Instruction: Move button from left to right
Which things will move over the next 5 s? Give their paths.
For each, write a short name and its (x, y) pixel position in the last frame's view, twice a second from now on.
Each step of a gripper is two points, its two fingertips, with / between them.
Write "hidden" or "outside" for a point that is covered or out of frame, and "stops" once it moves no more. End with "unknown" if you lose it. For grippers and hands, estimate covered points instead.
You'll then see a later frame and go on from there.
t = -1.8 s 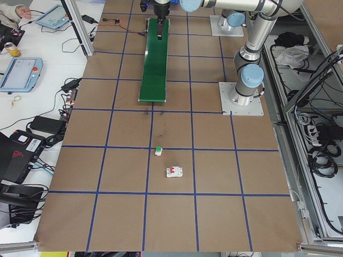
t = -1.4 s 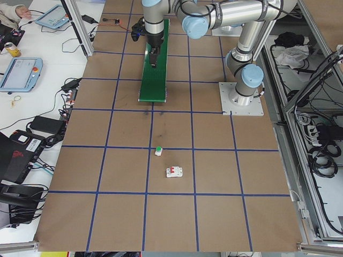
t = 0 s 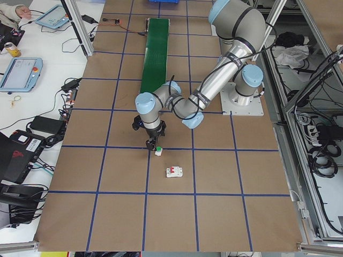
green push button with white base: (159, 152) (159, 152) (159, 152) (159, 151) (157, 125) (154, 110) (152, 99) (150, 89) (150, 86) (150, 83) (151, 78)
robot's left gripper: (155, 150)/(163, 137) (156, 157)/(164, 144) (161, 154)/(162, 153) (162, 153)/(162, 153) (160, 132)/(160, 132) (154, 91)/(154, 91) (153, 88)/(153, 88) (152, 93)/(152, 93) (149, 99)/(152, 88) (156, 82)/(159, 71) (165, 58)/(168, 47)

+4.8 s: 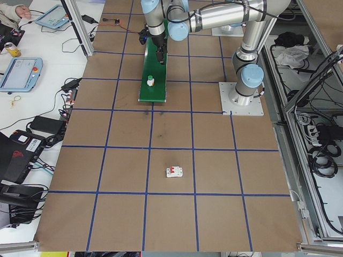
green push button with white base: (151, 81) (151, 74) (152, 67) (152, 61) (153, 55) (154, 50) (154, 45) (155, 39) (155, 34) hidden hidden
robot's left gripper: (163, 64)/(166, 53) (165, 54)/(168, 43) (163, 51)/(165, 39) (162, 49)/(165, 38) (162, 48)/(164, 37) (160, 48)/(163, 37) (157, 47)/(161, 35) stops
robot's right gripper: outside outside outside outside outside (159, 6)/outside (156, 18)/(157, 12) (156, 23)/(159, 17) (156, 23)/(159, 18) (152, 25)/(156, 20) (153, 29)/(155, 28)

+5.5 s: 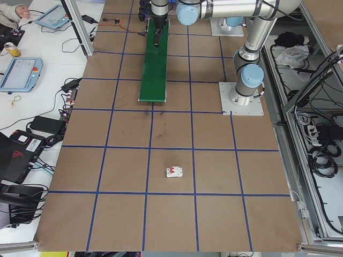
robot's right gripper: (157, 25)/(157, 25) (152, 10)/(152, 10) outside outside outside outside outside outside outside outside outside

